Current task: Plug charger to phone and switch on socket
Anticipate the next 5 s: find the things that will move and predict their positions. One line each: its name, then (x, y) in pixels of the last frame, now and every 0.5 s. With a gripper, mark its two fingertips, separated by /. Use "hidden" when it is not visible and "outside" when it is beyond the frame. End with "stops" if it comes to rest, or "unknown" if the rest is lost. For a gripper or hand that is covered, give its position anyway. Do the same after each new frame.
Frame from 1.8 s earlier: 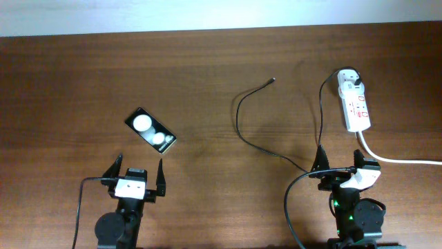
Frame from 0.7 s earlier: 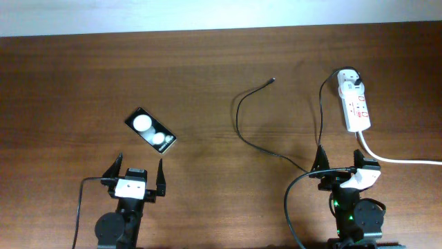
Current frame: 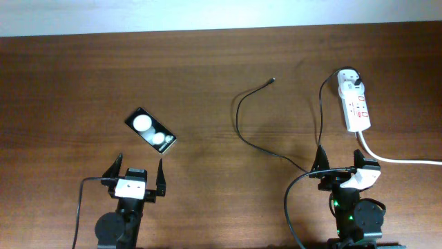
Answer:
robot's left gripper: (122, 155)/(160, 160) (122, 155)/(160, 160) (121, 155)/(159, 159) (100, 147)/(145, 148) (94, 128)/(138, 128) (141, 128)/(174, 126) (129, 140)/(155, 117) (136, 143)/(159, 121) (145, 144)/(166, 123) (144, 147)/(165, 125) (142, 144)/(162, 123)

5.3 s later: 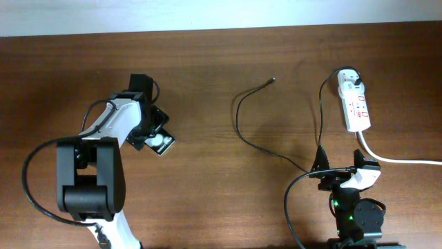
black smartphone: (149, 132) (149, 132) (152, 132) (162, 140) (178, 150) (194, 160) (202, 156) (204, 141) (206, 127) (204, 125) (204, 123)
robot's left gripper: (143, 144)/(161, 126) (145, 144)/(161, 129) (141, 139)/(158, 121) (153, 152)/(171, 134) (177, 164)/(195, 148) (193, 174)/(208, 155) (194, 173)/(209, 154) (197, 155)/(211, 140) (200, 134)/(212, 119) (197, 133)/(210, 117) (197, 131)/(209, 114)
robot's right gripper: (321, 147)/(356, 151) (321, 147)/(356, 151) (321, 147)/(356, 151) (321, 147)/(356, 151) (321, 147)/(356, 151) (321, 147)/(356, 151) (321, 147)/(356, 151) (320, 147)/(354, 150) (279, 177)/(282, 175) (285, 158)/(303, 151) (200, 155)/(232, 142)

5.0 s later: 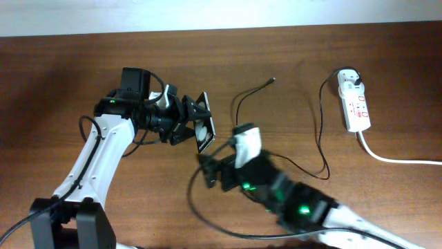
black smartphone: (204, 123) (204, 123) (204, 123) (207, 122) (226, 136) (219, 143) (211, 145) (207, 144) (202, 142) (203, 149) (198, 149)
robot's left gripper: (197, 131)/(209, 114) (197, 131)/(209, 114) (197, 131)/(209, 114) (201, 131)/(216, 110) (133, 182)/(167, 180) (171, 171)/(178, 156) (179, 164)/(172, 144) (198, 150)/(190, 132) (205, 143)/(200, 133) (202, 140)/(198, 132) (200, 139)/(199, 139)
robot's right gripper: (200, 155)/(232, 142) (196, 136)/(218, 133) (200, 128)/(208, 128) (211, 131)/(211, 131) (237, 148)/(238, 148) (236, 140)/(236, 140) (214, 149)/(215, 150) (213, 146)/(213, 146) (213, 146)/(213, 146) (211, 152)/(212, 152) (209, 152)/(210, 153)

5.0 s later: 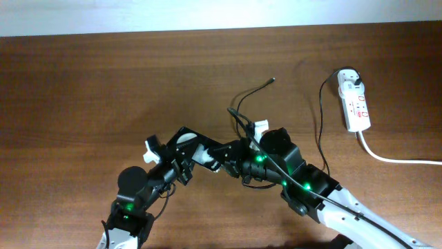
black smartphone: (198, 149) (206, 143) (213, 137) (214, 157) (213, 170) (213, 170) (212, 170) (212, 170) (214, 158) (216, 137) (216, 114)
black charger cable: (290, 160) (290, 160) (290, 160) (290, 160) (290, 160) (290, 160) (296, 166) (302, 174) (309, 175) (312, 180) (310, 187)
robot's left gripper: (200, 139)/(199, 139) (198, 165)/(198, 164) (216, 133)/(217, 132) (220, 163)/(220, 163) (219, 164)/(219, 163) (218, 164)/(219, 163) (217, 164)/(217, 163) (217, 164)/(217, 163) (217, 163)/(217, 163) (232, 110)/(232, 110) (224, 97)/(224, 97)
robot's right gripper: (209, 152)/(210, 153) (214, 156)/(237, 171) (246, 159)/(272, 170) (259, 144)/(289, 156) (259, 86)/(285, 103) (250, 83)/(265, 94) (257, 101)/(259, 102) (255, 117)/(276, 121) (270, 124)/(270, 124) (273, 134)/(273, 134) (257, 161)/(257, 161)

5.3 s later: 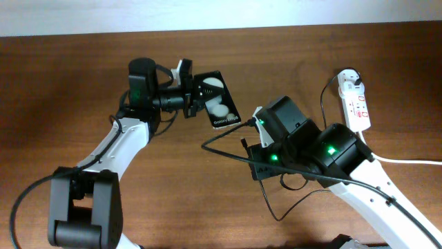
black charger cable: (308, 192) (301, 189) (302, 189) (302, 190) (302, 190) (301, 189) (301, 189) (301, 189) (299, 186) stops
robot's right gripper: (251, 163)/(251, 163) (237, 158)/(237, 158) (234, 160)/(234, 160) (235, 162)/(236, 162) (236, 161)/(236, 161) (235, 159)/(235, 159) (233, 159)/(234, 159) (233, 159)/(233, 159) (231, 153)/(231, 153) (226, 147)/(237, 145) (227, 148)/(227, 148)

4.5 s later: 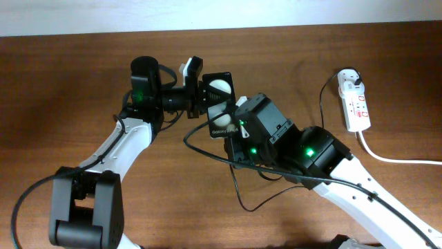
black smartphone: (221, 105) (224, 103) (230, 107) (231, 120) (220, 132) (221, 135) stops
black charger cable: (296, 186) (296, 186) (293, 187) (289, 192) (288, 199) stops
robot's left gripper: (229, 97)/(229, 97) (229, 94)/(229, 94) (242, 102)/(242, 102) (238, 115)/(238, 115) (225, 129)/(227, 128) (214, 130)/(236, 125) (202, 125)/(227, 121) (142, 140)/(170, 131) (92, 159)/(130, 143) (89, 161)/(128, 146) (88, 162)/(127, 147)
robot's right gripper: (226, 147)/(237, 145) (227, 148)/(227, 148) (221, 146)/(231, 144) (289, 174)/(328, 160) (293, 184)/(333, 171) (295, 182)/(335, 170) (295, 182)/(335, 170) (295, 182)/(335, 170) (294, 182)/(335, 170) (294, 182)/(335, 170) (292, 179)/(333, 166)

